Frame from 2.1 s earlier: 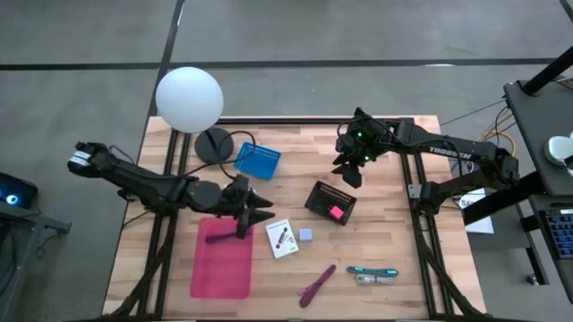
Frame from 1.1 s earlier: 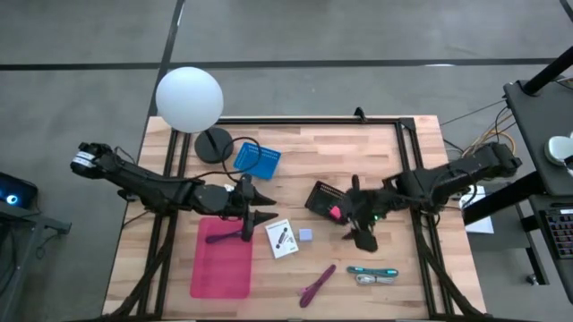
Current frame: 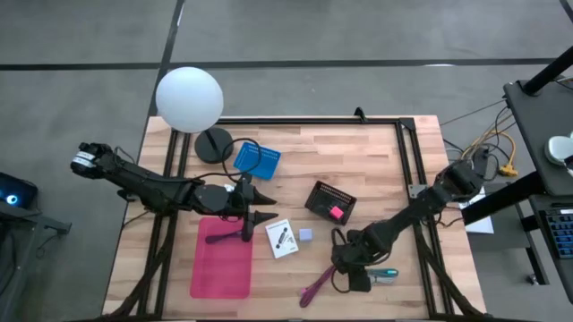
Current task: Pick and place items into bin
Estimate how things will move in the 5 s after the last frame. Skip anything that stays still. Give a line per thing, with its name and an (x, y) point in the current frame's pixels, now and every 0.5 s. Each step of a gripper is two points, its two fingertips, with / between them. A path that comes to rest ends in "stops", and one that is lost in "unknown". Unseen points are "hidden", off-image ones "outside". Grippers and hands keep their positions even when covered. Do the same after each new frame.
teal bundled cable: (372, 271) (372, 271) (372, 272) (372, 272) (366, 271) (356, 262) (329, 237) (305, 220) (305, 210) (304, 201) (303, 193)
robot's left gripper: (277, 202)/(278, 213) (276, 202)/(278, 213) (276, 202)/(277, 213) (276, 202)/(277, 213) (276, 202)/(278, 213) (276, 203)/(277, 213) (276, 203)/(277, 213) (276, 203)/(277, 214) (278, 205)/(278, 216) (288, 204)/(289, 214) (296, 203)/(298, 213)
robot's right gripper: (352, 277)/(352, 264) (352, 278)/(351, 265) (350, 274)/(350, 267) (350, 271)/(350, 271) (345, 275)/(345, 275) (337, 260)/(337, 259) (317, 227)/(317, 227) (306, 205)/(306, 205) (310, 187)/(310, 187) (309, 182)/(309, 181) (309, 181)/(309, 181)

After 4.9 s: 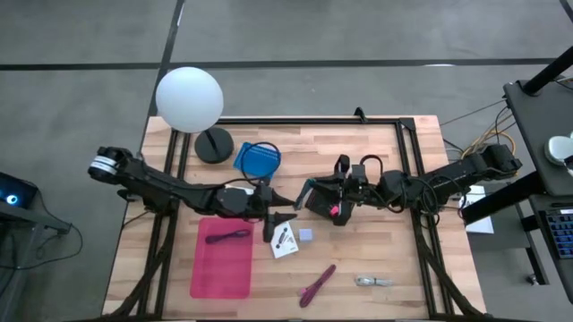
teal bundled cable: (304, 193) (303, 191) (302, 189) (300, 188) (293, 187) (285, 187) (275, 191) (253, 214) (240, 229) (235, 232) (231, 232)
robot's left gripper: (296, 203)/(297, 213) (297, 195)/(299, 204) (298, 192)/(300, 202) (299, 195)/(300, 200) (298, 197)/(298, 198) (288, 194)/(288, 195) (263, 200)/(263, 201) (236, 223)/(236, 224) (221, 232)/(221, 233) (213, 229)/(213, 231) (211, 228)/(211, 230)
robot's right gripper: (309, 182)/(309, 181) (309, 181)/(309, 181) (309, 179)/(309, 179) (310, 176)/(310, 176) (309, 177)/(309, 176) (306, 189)/(307, 177) (305, 195)/(307, 184) (305, 197)/(307, 186) stops

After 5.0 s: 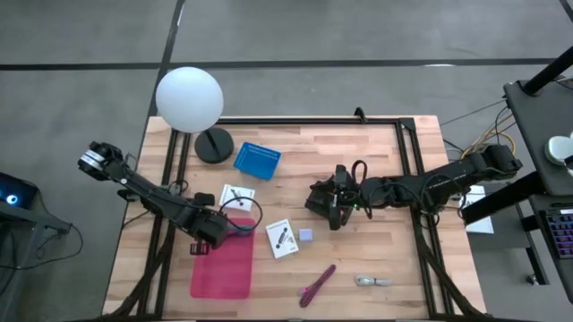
robot's left gripper: (211, 228)/(211, 230) (214, 230)/(214, 233) (215, 228)/(214, 237) (239, 229)/(239, 239) (258, 210)/(259, 221) stops
robot's right gripper: (306, 200)/(309, 189) (306, 200)/(309, 189) (306, 200)/(309, 189) (306, 199)/(309, 188) (309, 220)/(308, 210) (342, 278)/(339, 270) (372, 291)/(371, 281) (369, 292)/(368, 280) (364, 291)/(364, 279) (365, 289)/(365, 278) (365, 284)/(365, 283)

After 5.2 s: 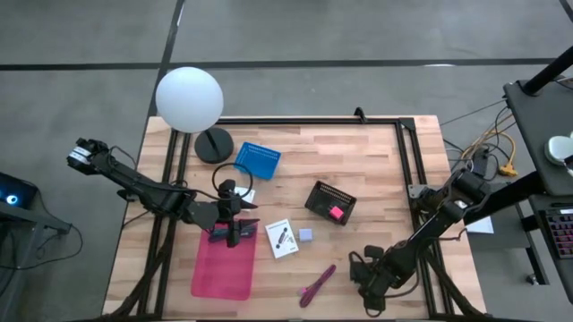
light grey bundled cable: hidden hidden (312, 226) (304, 205) (288, 196) (269, 198) (264, 198) (261, 199) (260, 199) (258, 200) (248, 216)
robot's left gripper: (258, 208)/(259, 218) (258, 208)/(259, 218) (258, 208)/(260, 218) (263, 207)/(264, 218) (267, 198)/(268, 209) (267, 198)/(268, 209) (267, 198)/(268, 209) (268, 201)/(268, 210) (268, 206)/(268, 207) (262, 208)/(262, 208) (243, 222)/(243, 222)
robot's right gripper: (365, 284)/(365, 283) (346, 271)/(346, 270) (310, 233)/(311, 232) (301, 193)/(301, 191) (286, 193)/(286, 192) (265, 193)/(265, 192) (258, 194)/(258, 192) (258, 196)/(258, 195) (258, 197)/(258, 195) (264, 205)/(266, 195) (284, 206)/(286, 195)

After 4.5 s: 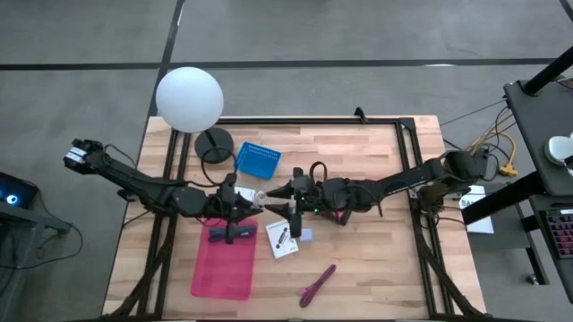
light grey bundled cable: (258, 200) (248, 216) (240, 231) (234, 238) (234, 244) stops
magenta bundled cable: (317, 286) (317, 286) (317, 286) (317, 286) (317, 286) (317, 286) (317, 286) (317, 286) (315, 285) (300, 272) (282, 256)
robot's left gripper: (262, 208)/(262, 208) (243, 222)/(243, 222) (233, 238)/(233, 238) (227, 242)/(227, 244) (226, 243)/(226, 248) (239, 238)/(239, 243) (241, 223)/(241, 229) stops
robot's right gripper: (264, 205)/(266, 195) (284, 206)/(286, 195) (284, 209)/(286, 198) (285, 209)/(287, 199) (285, 209)/(287, 199) (291, 240)/(289, 230) (324, 273)/(318, 262) (335, 279)/(329, 267) (334, 276)/(331, 269) (335, 277)/(334, 277) (306, 265)/(306, 265)

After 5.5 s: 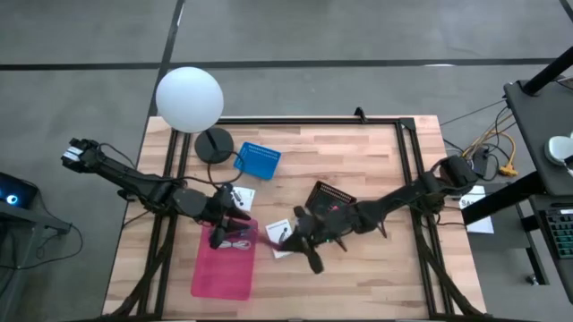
magenta bundled cable: (263, 240) (264, 222) (262, 215) (262, 208) (261, 205) (261, 203) (260, 206) (251, 218) (233, 240) (221, 244) (218, 248)
robot's left gripper: (251, 219)/(250, 225) (257, 207)/(255, 214) (256, 205)/(255, 212) (259, 196)/(258, 214) (265, 193)/(265, 210) (266, 196)/(266, 202) (265, 198)/(265, 199) (259, 218)/(259, 219) (238, 239)/(238, 239) (232, 247)/(232, 247) (232, 247)/(232, 250)
robot's right gripper: (278, 249)/(278, 248) (276, 236)/(276, 235) (274, 229)/(274, 228) (273, 221)/(273, 221) (273, 219)/(273, 219) (273, 219)/(273, 219) (273, 222)/(274, 216) (281, 234)/(282, 224) stops

